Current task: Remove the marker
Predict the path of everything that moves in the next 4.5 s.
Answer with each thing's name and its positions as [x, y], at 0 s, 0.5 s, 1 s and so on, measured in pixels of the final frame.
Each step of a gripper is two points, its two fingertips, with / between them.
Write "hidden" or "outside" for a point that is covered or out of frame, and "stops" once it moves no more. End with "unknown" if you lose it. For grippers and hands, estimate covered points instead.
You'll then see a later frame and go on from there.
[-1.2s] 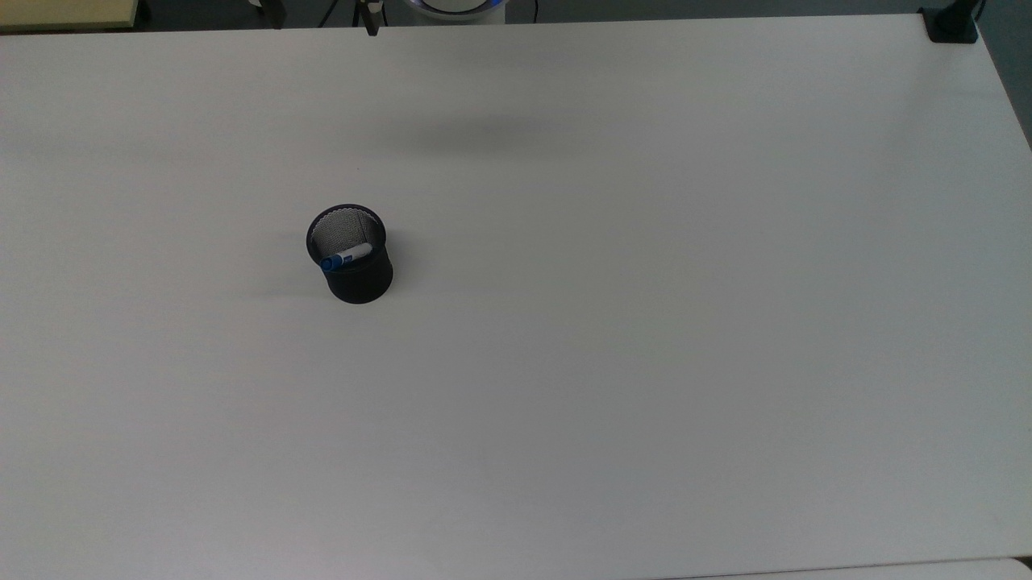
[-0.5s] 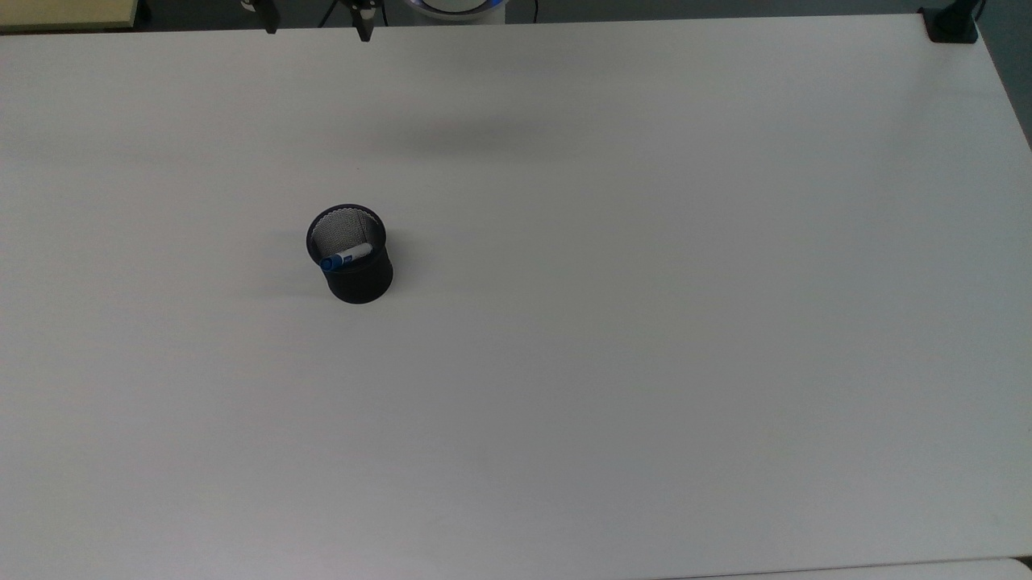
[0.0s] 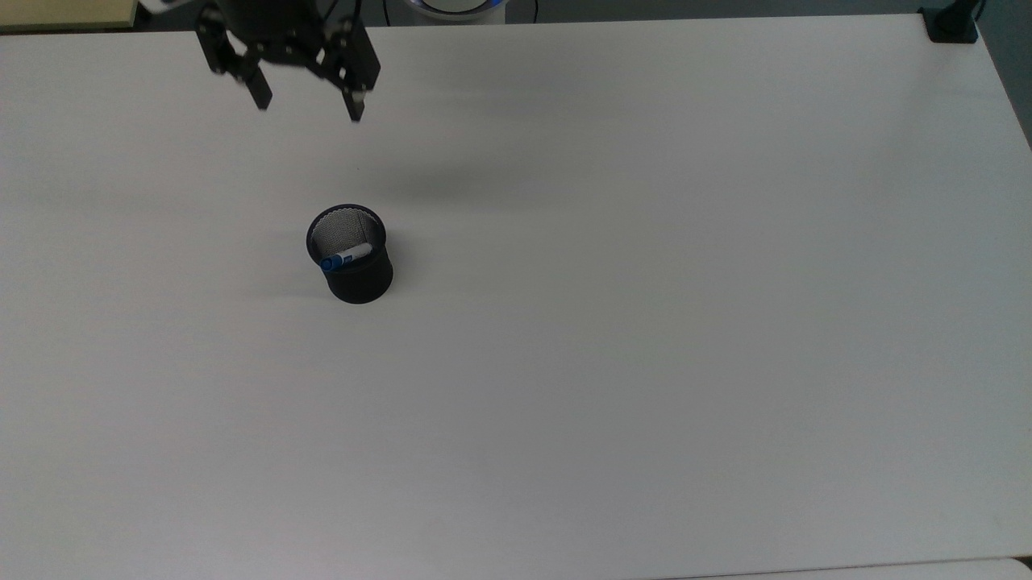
white marker with blue cap: [347, 256] [347, 256] [347, 256] [347, 256] [336, 254] [373, 186] [410, 127] hidden hidden [503, 216]
gripper: [271, 105]/[355, 115] [281, 200]/[357, 209] [288, 241]/[349, 249] [303, 267]/[339, 271] [311, 270]/[326, 271] [289, 203]/[306, 205] [457, 159]/[472, 157] [501, 204]/[514, 202] [495, 223]/[521, 219] [462, 224]/[530, 220]

